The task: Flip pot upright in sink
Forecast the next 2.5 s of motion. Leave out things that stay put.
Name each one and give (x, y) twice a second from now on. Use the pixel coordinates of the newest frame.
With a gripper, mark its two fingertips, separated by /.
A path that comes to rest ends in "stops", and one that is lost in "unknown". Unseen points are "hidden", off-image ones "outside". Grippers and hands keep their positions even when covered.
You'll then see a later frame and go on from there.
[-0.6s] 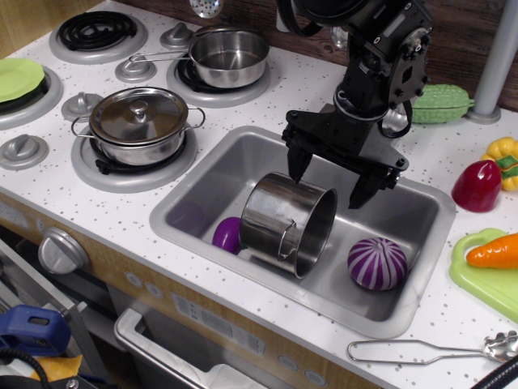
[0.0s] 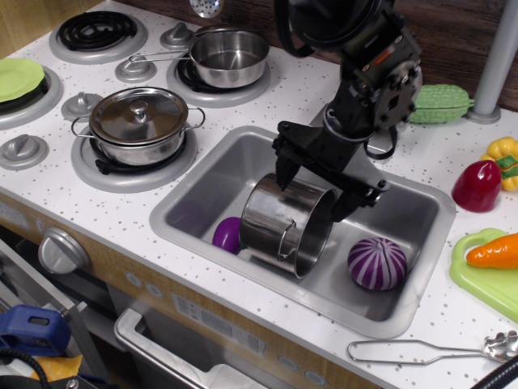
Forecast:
tall steel pot: (288, 224) (288, 224) (287, 223) (287, 219) (290, 207) (316, 229)
black robot gripper: (282, 189)/(334, 220) (270, 182)/(320, 215) (271, 191)/(315, 226) (268, 196)/(305, 229) (253, 182)/(271, 197) (264, 215)/(274, 220)

